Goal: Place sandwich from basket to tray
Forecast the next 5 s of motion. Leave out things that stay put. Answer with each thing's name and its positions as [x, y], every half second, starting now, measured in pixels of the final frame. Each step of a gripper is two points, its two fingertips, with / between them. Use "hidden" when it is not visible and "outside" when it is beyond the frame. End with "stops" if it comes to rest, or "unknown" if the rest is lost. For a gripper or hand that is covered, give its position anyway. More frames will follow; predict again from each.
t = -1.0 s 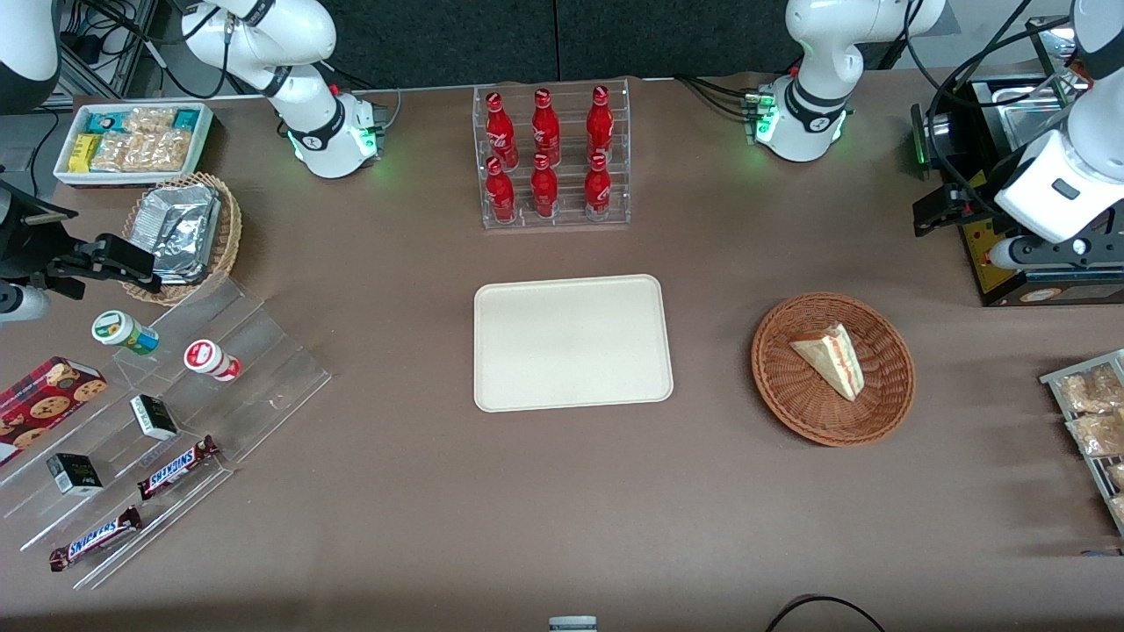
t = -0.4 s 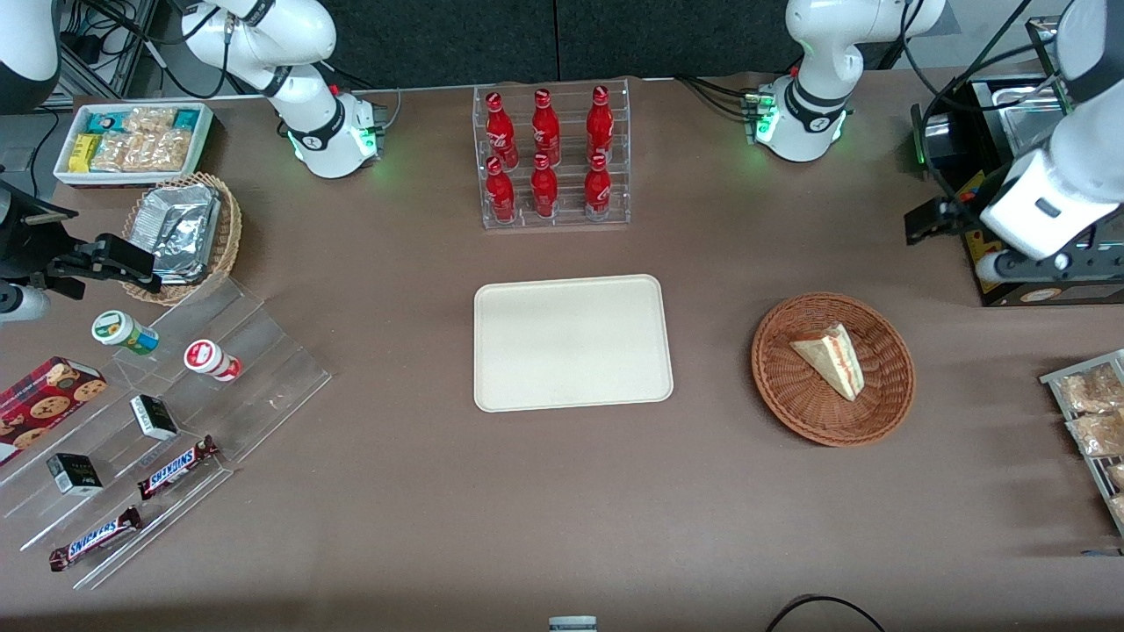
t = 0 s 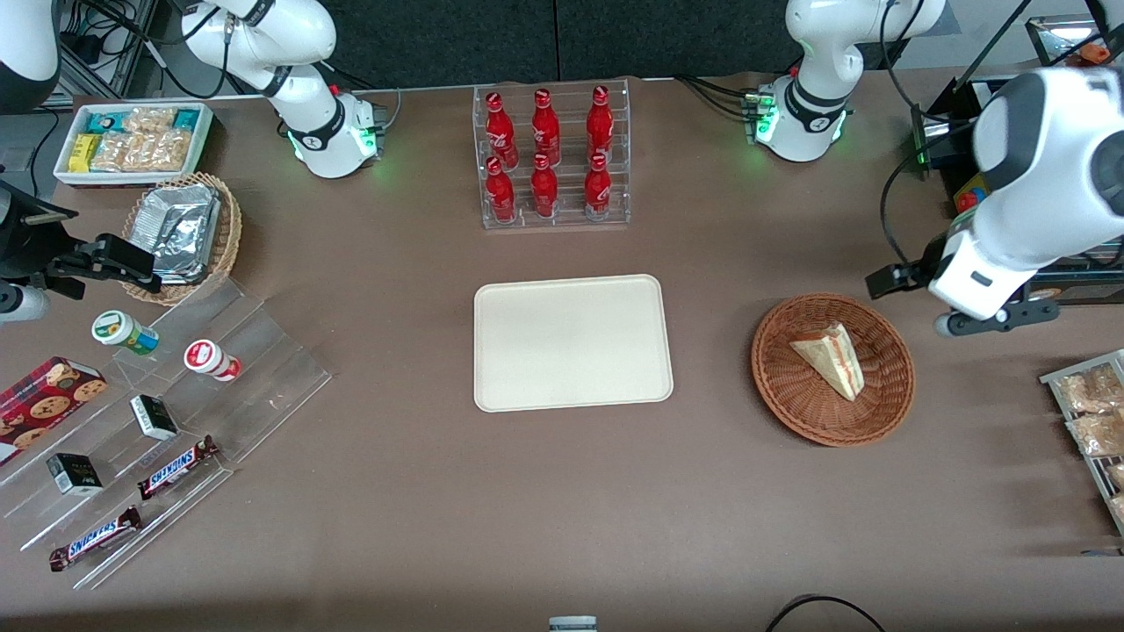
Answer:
triangular sandwich: [831, 358] [831, 358] [831, 358] [831, 358] [830, 358] [826, 355] [789, 352] [699, 346] [617, 343] [586, 345] [570, 348]
gripper: [875, 294]/[934, 283] [847, 340]/[892, 317] [833, 363]/[868, 334] [815, 363]/[849, 334] [816, 357]/[837, 340] [821, 346]/[829, 340] [796, 335]/[804, 331] [692, 318]/[702, 316] [597, 315]/[606, 315] [575, 322]/[584, 322] [570, 328]/[578, 329]

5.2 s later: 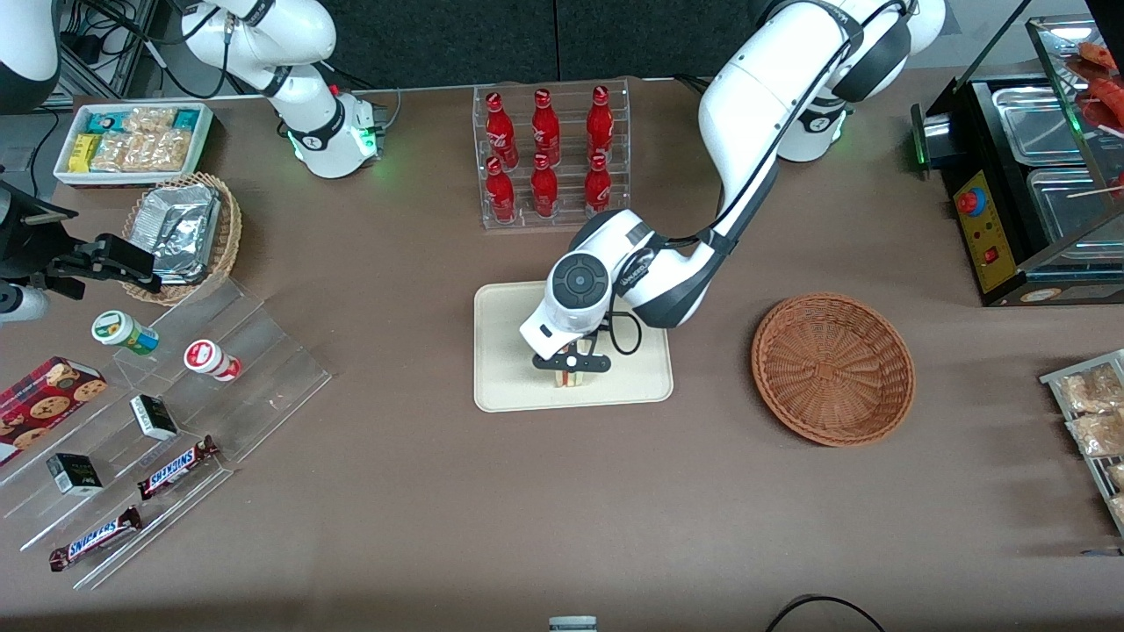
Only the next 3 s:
gripper: [568, 331]/[576, 331] [555, 331]/[588, 333] [552, 332]/[601, 332] [612, 347]/[666, 340] [715, 362]/[771, 355] [817, 326]/[881, 326] [897, 242]/[968, 244]

